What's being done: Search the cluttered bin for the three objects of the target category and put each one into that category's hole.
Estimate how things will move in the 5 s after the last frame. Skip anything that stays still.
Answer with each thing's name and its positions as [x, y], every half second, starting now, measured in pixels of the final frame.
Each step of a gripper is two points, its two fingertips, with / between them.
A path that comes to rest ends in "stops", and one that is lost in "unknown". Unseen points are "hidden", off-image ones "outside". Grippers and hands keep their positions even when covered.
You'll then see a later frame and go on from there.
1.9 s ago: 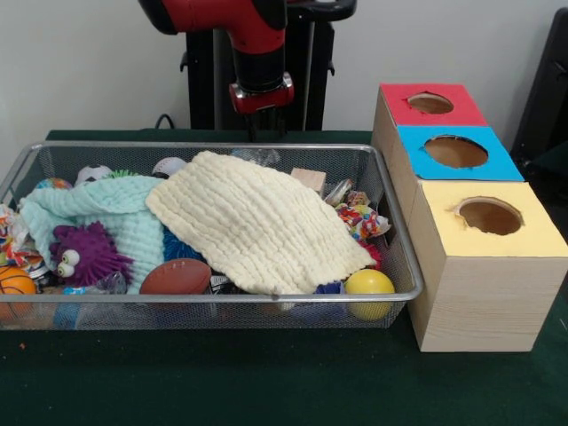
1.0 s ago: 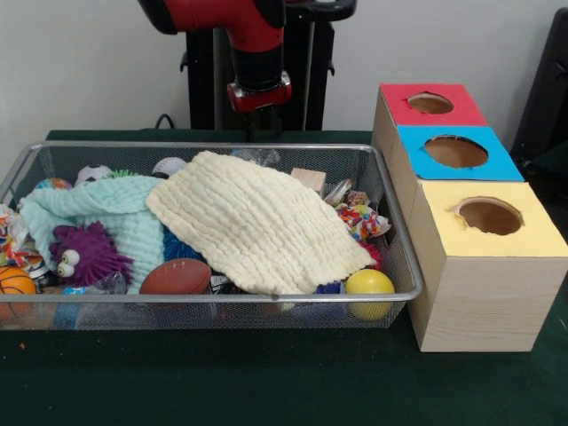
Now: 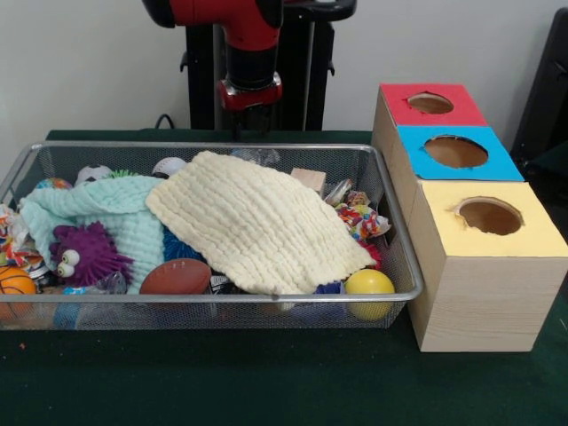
gripper: [262, 134]/[242, 139] [256, 131]/[236, 136] [253, 133]/[231, 137] [251, 125]/[229, 128] [258, 109]/[236, 111] [267, 105]/[245, 107] [291, 115]/[270, 118] [299, 128]/[277, 129] [304, 163]/[281, 163] [309, 167]/[286, 166] [322, 160]/[298, 160]

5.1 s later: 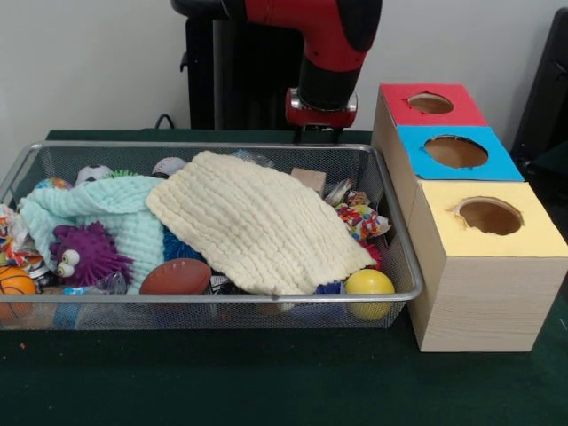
gripper: [323, 157]/[299, 156] [300, 128]/[276, 128] [288, 106]/[266, 107] [292, 100]/[271, 102] [297, 102]/[276, 105] [293, 114]/[272, 118] [288, 124]/[267, 127] [279, 138]/[259, 141] [274, 142]/[254, 145] [275, 140]/[254, 143] [274, 133]/[253, 136]

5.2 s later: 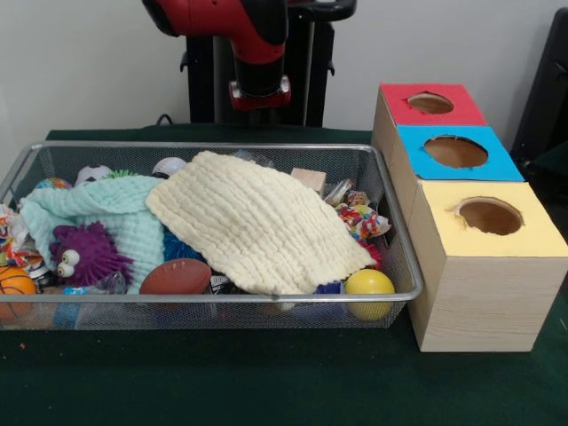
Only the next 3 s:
gripper: [273, 131]/[252, 134] [279, 118]/[258, 121] [293, 93]/[270, 94] [308, 100]/[286, 100] [316, 110]/[293, 110] [317, 117]/[293, 116] [318, 112]/[294, 111]

